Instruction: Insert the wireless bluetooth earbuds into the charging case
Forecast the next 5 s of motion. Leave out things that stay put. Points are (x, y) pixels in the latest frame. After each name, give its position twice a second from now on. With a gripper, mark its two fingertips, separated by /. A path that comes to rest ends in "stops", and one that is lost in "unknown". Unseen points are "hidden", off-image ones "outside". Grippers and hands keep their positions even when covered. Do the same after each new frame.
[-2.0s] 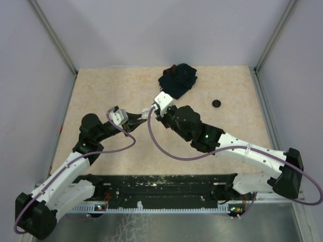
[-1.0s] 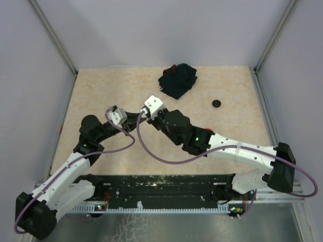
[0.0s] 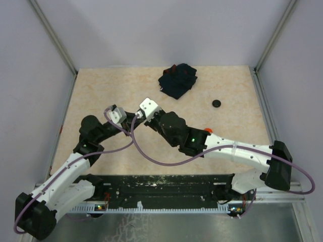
white round charging case: (141, 115) (142, 115) (141, 117) (141, 117) (142, 117) (142, 117) (143, 116) (143, 114) (142, 112) (137, 110) (134, 109)
robot's left gripper: (145, 115)/(146, 117) (144, 114)/(145, 116) (143, 116)/(144, 118) (143, 118)/(144, 119) (143, 118)/(144, 120) (143, 119)/(144, 121) (143, 118)/(144, 120) (143, 117)/(144, 119) (140, 115)/(141, 116) (136, 113)/(137, 114) (133, 113)/(134, 113)
robot's right gripper: (147, 111)/(149, 109) (146, 112)/(149, 110) (144, 114)/(146, 112) (144, 115)/(147, 114) (144, 115)/(149, 114) (144, 113)/(153, 111) (144, 112)/(155, 109) (146, 112)/(158, 109) (153, 102)/(165, 99) (171, 116)/(180, 114) (169, 123)/(177, 121)

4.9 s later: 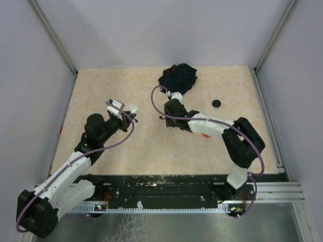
white round charging case: (134, 109) (134, 110) (135, 110) (135, 110) (136, 110) (136, 110) (136, 110) (138, 110) (143, 109) (147, 108) (148, 107)
robot's left gripper: (133, 113)/(134, 113) (133, 112)/(134, 113) (133, 113)/(135, 114) (134, 114)/(136, 114) (135, 114)/(136, 115) (135, 114)/(136, 115) (135, 113)/(136, 114) (136, 113)/(137, 114) (141, 113)/(143, 114) (146, 112)/(147, 114) (148, 108)/(149, 110)
robot's right gripper: (169, 121)/(177, 120) (167, 123)/(175, 121) (167, 126)/(175, 124) (168, 129)/(176, 127) (167, 126)/(173, 124) (168, 128)/(172, 127) (167, 128)/(171, 127) (168, 128)/(170, 127) (167, 111)/(169, 110) (164, 100)/(167, 99) (154, 103)/(156, 101)

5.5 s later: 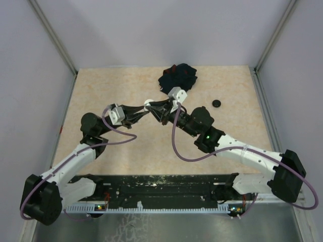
white round charging case: (149, 105) (149, 105) (148, 105) (148, 105) (149, 105) (150, 107) (152, 110) (153, 113) (155, 112) (160, 111) (175, 130)
robot's left gripper: (147, 108)/(148, 109) (147, 108)/(148, 110) (147, 108)/(148, 110) (147, 108)/(148, 110) (148, 109)/(148, 110) (149, 109)/(149, 111) (151, 112)/(152, 114) (153, 115)/(153, 117) (154, 112)/(154, 114) (158, 111)/(158, 112) (173, 131)/(174, 131)
robot's right gripper: (146, 105)/(148, 103) (145, 106)/(146, 103) (145, 105)/(147, 103) (144, 107)/(147, 103) (143, 109)/(149, 102) (149, 100)/(157, 94) (155, 105)/(161, 96) (152, 117)/(154, 109) (156, 115)/(158, 107) (174, 112)/(183, 106) (184, 122)/(201, 120)

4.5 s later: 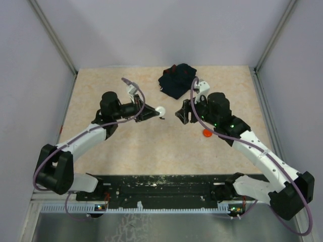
white round charging case: (160, 111) (176, 131) (183, 143) (185, 146) stops
robot's left gripper: (158, 112)/(159, 113) (174, 133)/(175, 133) (183, 143)/(185, 143) (180, 144)/(186, 145) (165, 132)/(174, 134) (135, 112)/(149, 115) (125, 111)/(140, 113) (126, 112)/(140, 114) (126, 112)/(140, 115) (128, 112)/(142, 115) (133, 111)/(144, 115)
robot's right gripper: (176, 112)/(186, 108) (185, 122)/(201, 120) (189, 119)/(206, 118) (188, 120)/(206, 120) (194, 110)/(213, 111) (205, 104)/(222, 107) (210, 100)/(225, 104) (210, 104)/(222, 106) (211, 104)/(220, 105) (210, 105)/(218, 105) (191, 102)/(199, 100)

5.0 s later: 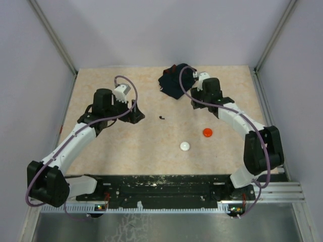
black round charging case: hidden hidden hidden hidden hidden hidden (153, 124) (151, 120) (151, 116) (152, 117) (153, 119)
robot's left gripper: (132, 111)/(144, 116) (142, 113)/(150, 118) (148, 116)/(152, 121) (155, 123)/(158, 126) (159, 127)/(161, 129) (159, 128)/(159, 128) (156, 126)/(157, 126) (150, 122)/(151, 123) (149, 115)/(150, 117) (151, 118)/(151, 120) (152, 121)/(153, 123)
robot's right gripper: (193, 103)/(201, 100) (173, 113)/(179, 105) (165, 125)/(166, 115) (161, 130)/(160, 120) (159, 132)/(158, 121) (159, 132)/(158, 122) (160, 132)/(159, 115) (158, 129)/(164, 112) (154, 126)/(158, 113) (153, 123)/(154, 115) (153, 124)/(153, 121)

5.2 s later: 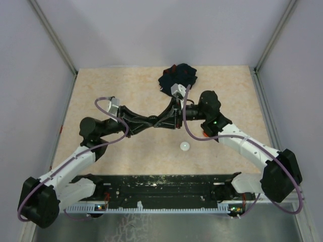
black round charging case: (153, 120) (154, 120) (156, 122) (155, 124) (155, 123) (154, 123) (154, 123) (154, 125) stops
robot's left gripper: (153, 121)/(153, 123) (152, 117)/(154, 126) (154, 120)/(155, 128) (155, 124)/(155, 130) (155, 123)/(155, 128) (155, 124)/(155, 128) (154, 124)/(155, 127) (154, 126)/(154, 129) (153, 126)/(154, 130) (154, 127)/(154, 130) (154, 130)/(154, 133)
robot's right gripper: (154, 123)/(154, 121) (156, 122)/(157, 119) (157, 125)/(158, 123) (156, 127)/(156, 124) (156, 127)/(156, 124) (156, 126)/(156, 123) (156, 126)/(156, 123) (153, 127)/(154, 119) (153, 127)/(154, 120) (155, 124)/(156, 117) (157, 117)/(160, 110)

